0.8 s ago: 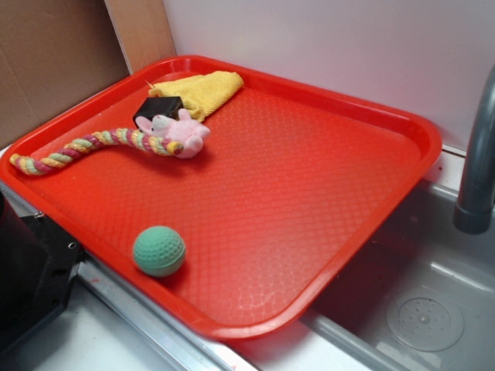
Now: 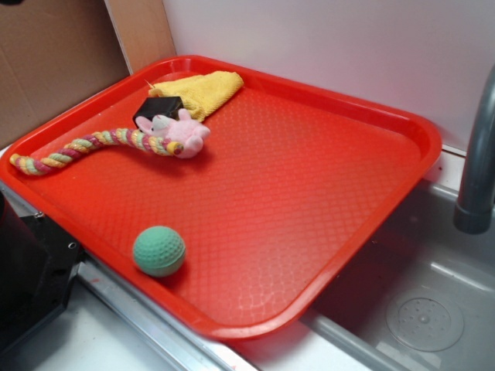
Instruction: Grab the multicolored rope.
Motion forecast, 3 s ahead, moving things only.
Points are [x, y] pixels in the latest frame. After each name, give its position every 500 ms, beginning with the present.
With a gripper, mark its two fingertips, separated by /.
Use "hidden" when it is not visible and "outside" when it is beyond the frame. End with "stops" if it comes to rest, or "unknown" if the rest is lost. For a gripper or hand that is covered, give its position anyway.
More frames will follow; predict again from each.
multicolored rope: [97, 141] [97, 141] [97, 141] [97, 141] [99, 143] [94, 132] [63, 73]
robot's right gripper: outside outside/[17, 32] [27, 79]/[53, 95] [75, 118]/[101, 137] [92, 132]/[109, 146] [85, 137]/[96, 145] [39, 60]/[57, 67]

